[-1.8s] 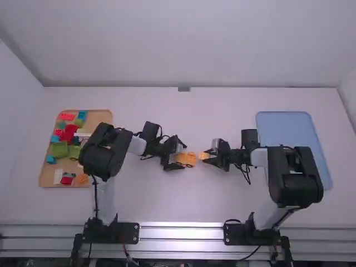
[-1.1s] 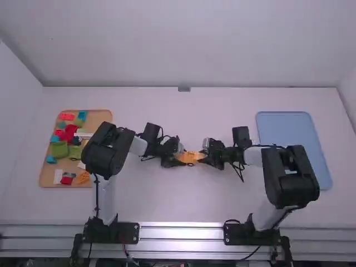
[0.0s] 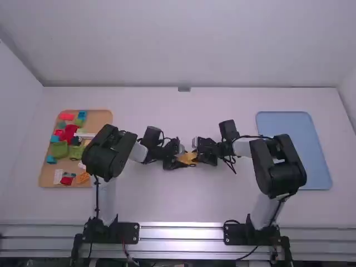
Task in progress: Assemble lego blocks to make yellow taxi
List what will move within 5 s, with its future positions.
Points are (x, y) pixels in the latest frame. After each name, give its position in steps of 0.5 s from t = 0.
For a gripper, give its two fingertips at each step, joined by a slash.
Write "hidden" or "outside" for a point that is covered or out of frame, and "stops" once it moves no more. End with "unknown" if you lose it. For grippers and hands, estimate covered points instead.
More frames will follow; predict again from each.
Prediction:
robot's right gripper: (192, 159)/(193, 153) (193, 162)/(194, 149) (198, 157)/(198, 153) (196, 156)/(196, 156) (194, 153)/(194, 153) (189, 163)/(189, 163) (191, 155)/(191, 155) (190, 157)/(190, 157) (189, 147)/(189, 147) (194, 144)/(201, 126) (192, 139)/(205, 121)

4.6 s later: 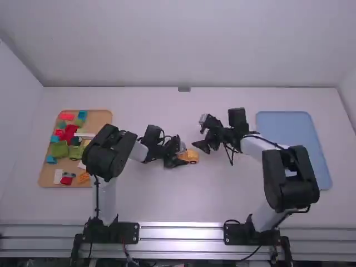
robot's left gripper: (187, 151)/(188, 163) (187, 148)/(189, 167) (175, 145)/(181, 163) (142, 126)/(162, 137) (86, 138)/(114, 129) (46, 151)/(74, 131) (55, 139)/(78, 122) (76, 138)/(88, 130) (80, 150)/(87, 143) (83, 145)/(89, 138) (85, 142)/(90, 136)
robot's right gripper: (192, 143)/(201, 126) (195, 140)/(209, 123) (201, 138)/(214, 122) (200, 137)/(213, 119) (199, 135)/(212, 116) (200, 134)/(213, 116) stops

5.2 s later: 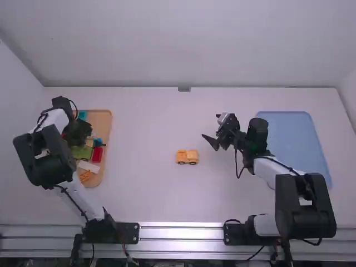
small yellow lego brick: (88, 144) (88, 144) (88, 143) (85, 140) (82, 136) hidden hidden (160, 156) stops
robot's left gripper: (85, 142)/(90, 136) (86, 145)/(90, 140) (88, 149)/(92, 143) (86, 149)/(90, 144) (80, 139)/(84, 134) (120, 136)/(123, 131) (157, 148)/(159, 142) (162, 159)/(162, 153) (163, 166)/(163, 145) (147, 139)/(153, 117) (109, 121)/(131, 109)
robot's right gripper: (202, 134)/(215, 116) (202, 134)/(215, 116) (202, 135)/(215, 116) (202, 135)/(215, 116) (202, 135)/(215, 116) (202, 135)/(215, 117) (202, 135)/(215, 117) (198, 137)/(211, 118) (196, 137)/(209, 118) (197, 141)/(206, 118) (202, 142)/(203, 117)

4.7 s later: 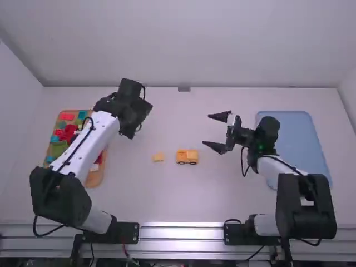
small yellow lego brick: (158, 157) (158, 157) (158, 157) (158, 157) (158, 157) (159, 157) (159, 157) (160, 155) (165, 150) (175, 151) (180, 154)
robot's left gripper: (133, 129)/(146, 109) (109, 109)/(134, 107) (142, 123)/(147, 143) (151, 140)/(154, 162) (155, 146)/(159, 165) (161, 150)/(162, 164) (159, 152)/(160, 161) (160, 154)/(161, 160) (167, 147)/(167, 153) (175, 148)/(175, 155) (180, 153)/(180, 159)
robot's right gripper: (203, 142)/(208, 117) (200, 144)/(199, 118) (195, 141)/(195, 116) (192, 140)/(194, 115) (192, 141)/(194, 117) (192, 141)/(194, 117) (192, 142)/(194, 117) (192, 142)/(195, 121) (198, 160)/(202, 138) (196, 164)/(199, 143) (190, 161)/(191, 141)

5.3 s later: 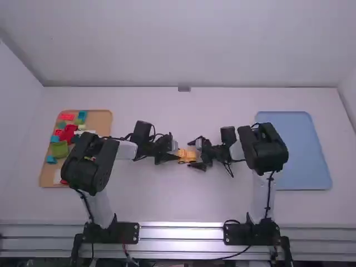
robot's left gripper: (180, 151)/(180, 157) (180, 151)/(180, 157) (181, 152)/(181, 158) (182, 155)/(182, 161) (182, 156)/(182, 162) (182, 153)/(182, 163) (182, 149)/(183, 162) (180, 157)/(180, 157) (183, 155)/(183, 155) (184, 159)/(184, 159) (185, 158)/(185, 158)
robot's right gripper: (188, 165)/(188, 144) (185, 163)/(185, 151) (185, 163)/(185, 152) stops

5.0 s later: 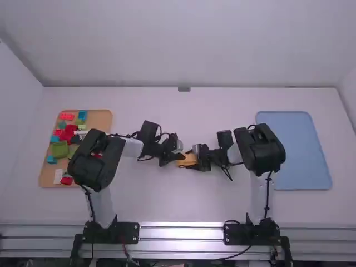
robot's left gripper: (185, 158)/(185, 158) (181, 140)/(181, 140) (162, 111)/(170, 131) (137, 111)/(152, 120) (99, 113)/(123, 109) (57, 151)/(84, 132) (36, 147)/(61, 125) (54, 147)/(70, 124) (69, 165)/(77, 148) (73, 182)/(79, 166) (83, 185)/(87, 174)
robot's right gripper: (186, 166)/(185, 154) (185, 166)/(185, 154) (185, 162)/(186, 143) (191, 141)/(194, 119) (183, 132)/(185, 109) (177, 130)/(179, 107) (177, 133)/(179, 110) stops

